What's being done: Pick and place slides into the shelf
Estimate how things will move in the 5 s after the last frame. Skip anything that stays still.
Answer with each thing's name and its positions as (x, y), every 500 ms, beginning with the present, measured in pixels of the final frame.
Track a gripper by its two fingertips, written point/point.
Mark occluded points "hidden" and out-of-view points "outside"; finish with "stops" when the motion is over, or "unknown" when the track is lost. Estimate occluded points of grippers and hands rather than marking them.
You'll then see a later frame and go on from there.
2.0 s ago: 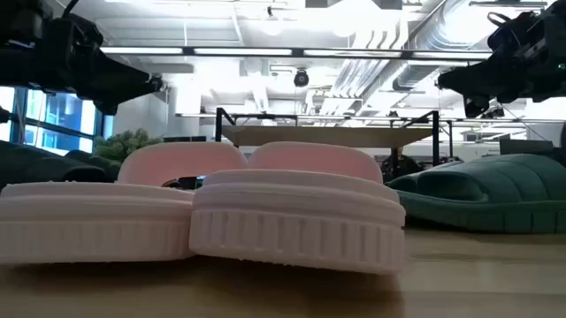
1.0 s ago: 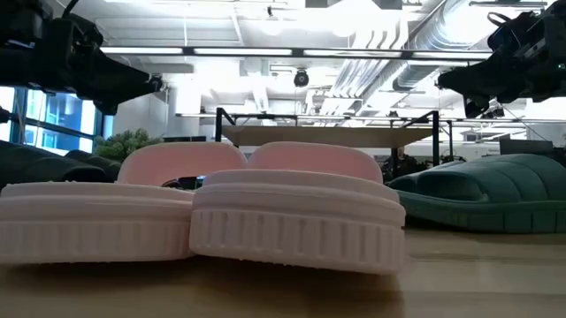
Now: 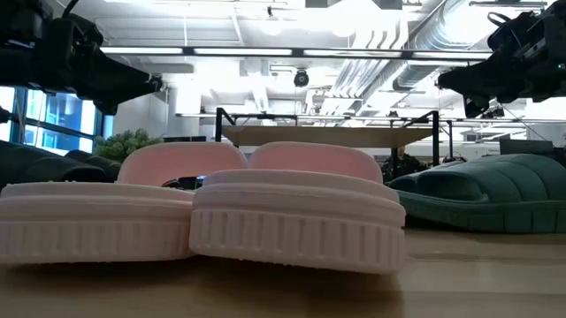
robot's left gripper: (155, 86)/(150, 78) (151, 82)/(145, 64) stops
robot's right gripper: (438, 83)/(438, 83) (435, 76)/(435, 76) (437, 70)/(437, 70) (457, 61)/(456, 78) (497, 100)/(506, 117) (483, 104)/(494, 120) (474, 116)/(485, 131) (496, 114)/(492, 128) (514, 110)/(507, 128) (519, 116)/(531, 136) (512, 147)/(524, 166)

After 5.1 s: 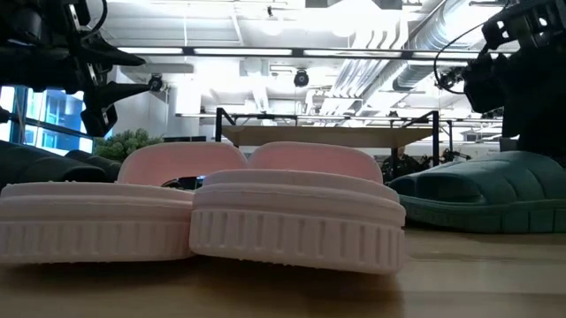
dark green slide sandal: (496, 193) (497, 194) (497, 196) (488, 141) (457, 115) (393, 132) (329, 150) (327, 156) hidden hidden hidden
robot's right gripper: (505, 140)/(516, 160) (503, 158)/(515, 175) (493, 172)/(503, 186) (486, 150)/(487, 151) (400, 35)/(400, 35) (314, 81)/(314, 81) (294, 121)/(294, 121) (301, 128)/(301, 128) (270, 143)/(270, 143) (263, 161)/(263, 161) (266, 164)/(266, 164)

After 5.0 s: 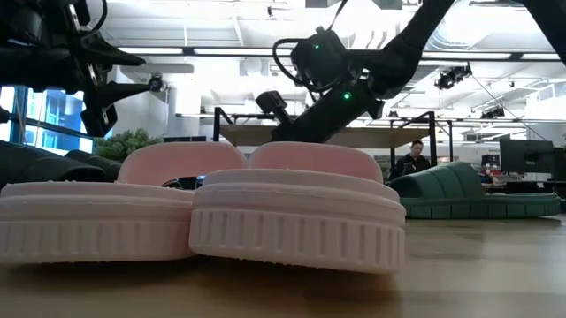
robot's right gripper: (266, 164)/(266, 164) (262, 159)/(270, 170) (262, 165)/(272, 177) (271, 155)/(282, 166) (303, 137)/(315, 144) (383, 169)/(384, 169) (369, 190)/(369, 190) (339, 195)/(339, 195) (307, 188)/(307, 188) (326, 191)/(326, 191) (305, 199)/(305, 199)

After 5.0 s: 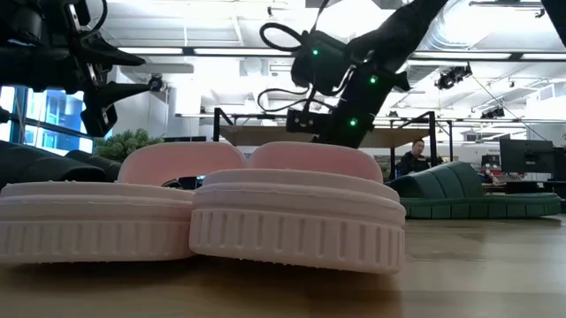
robot's right gripper: (305, 199)/(305, 199) (286, 191)/(286, 191) (278, 186)/(278, 186) (276, 189)/(276, 189) (269, 197)/(269, 197) (270, 195)/(270, 195) (266, 191)/(266, 191) (269, 195)/(269, 195) (275, 179)/(275, 179) (308, 140)/(310, 141) (377, 93)/(387, 104)

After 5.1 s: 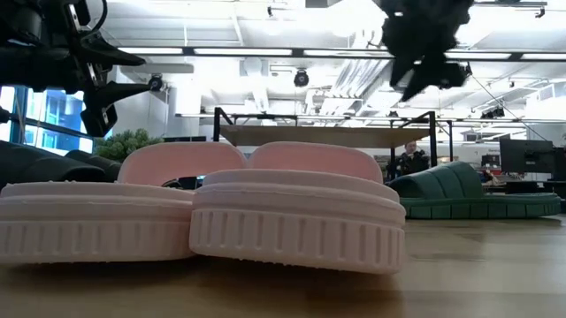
dark green slide sandal: (465, 194) (465, 194) (465, 194) (465, 194) (465, 194) (463, 194) (457, 191) (432, 176) (414, 162) (390, 179) (381, 187)
robot's right gripper: (393, 88)/(404, 101) (462, 112)/(476, 130) (469, 129)/(483, 147) (457, 140)/(472, 156) (430, 152)/(444, 167) (436, 162)/(451, 177) (429, 171)/(439, 181) (401, 153)/(401, 154) (374, 124)/(374, 124) (345, 158)/(345, 158) (329, 155)/(329, 155)

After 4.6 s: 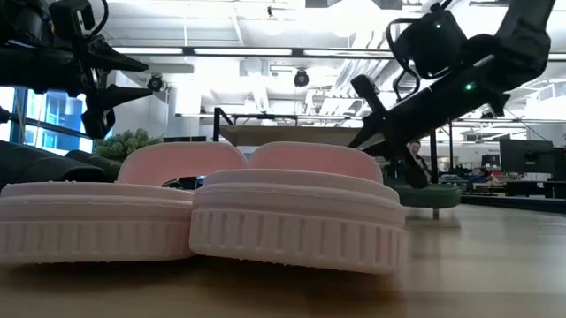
dark green slide sandal: (385, 184) (380, 188) (375, 193) (375, 192) (377, 191) (380, 193) (380, 193) (380, 193) (372, 193) (364, 192) (361, 192)
robot's right gripper: (342, 157)/(342, 157) (329, 160)/(329, 160) (327, 160)/(330, 165) (322, 162)/(331, 174) (334, 157)/(344, 167) (364, 151)/(374, 159) (457, 155)/(461, 155) (457, 192)/(457, 192) (441, 198)/(441, 198) (429, 193)/(429, 193) (428, 185)/(428, 185)

